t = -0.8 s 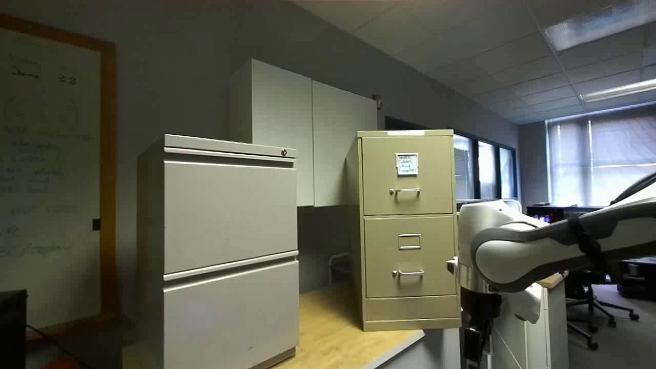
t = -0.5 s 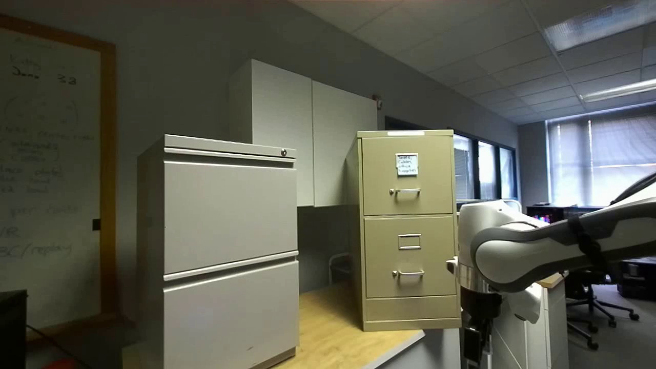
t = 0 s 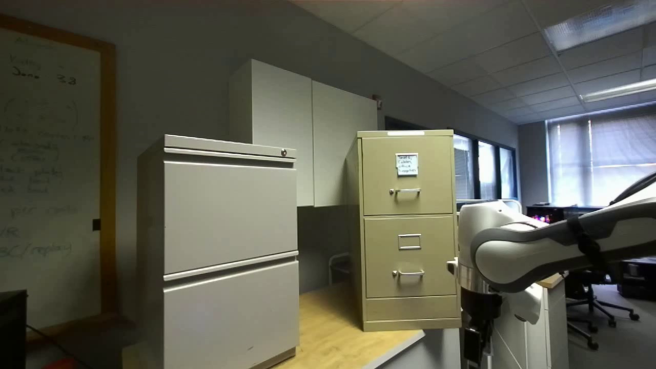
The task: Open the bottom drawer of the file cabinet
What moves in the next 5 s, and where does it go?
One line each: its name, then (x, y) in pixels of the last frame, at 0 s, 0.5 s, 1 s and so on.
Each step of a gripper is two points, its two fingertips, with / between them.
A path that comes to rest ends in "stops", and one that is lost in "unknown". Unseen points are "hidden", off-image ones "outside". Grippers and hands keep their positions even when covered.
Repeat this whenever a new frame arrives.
gripper: (485, 351)/outside (486, 340)/(471, 354) (466, 301)/(446, 302) (445, 281)/(425, 269) (432, 282)/(417, 261) (428, 283)/(416, 261) (422, 286)/(413, 267) (418, 281)/(415, 275) (420, 279)/(417, 276) (423, 280)/(420, 278) (429, 285)/(426, 283)

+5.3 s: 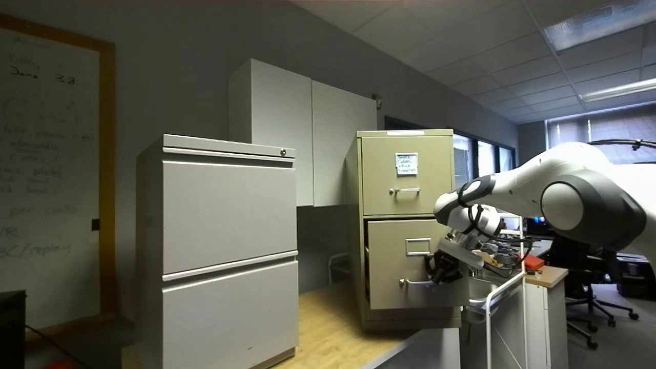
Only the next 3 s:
olive file cabinet drawer: (417, 263) (425, 271) (433, 279) (439, 284) (442, 287) stops
gripper: (433, 288)/(429, 286) (442, 297)/(438, 295) (455, 310)/(451, 307) (482, 332)/(465, 321) (502, 334)/(468, 320) (505, 325)/(470, 319) (506, 316)/(471, 318)

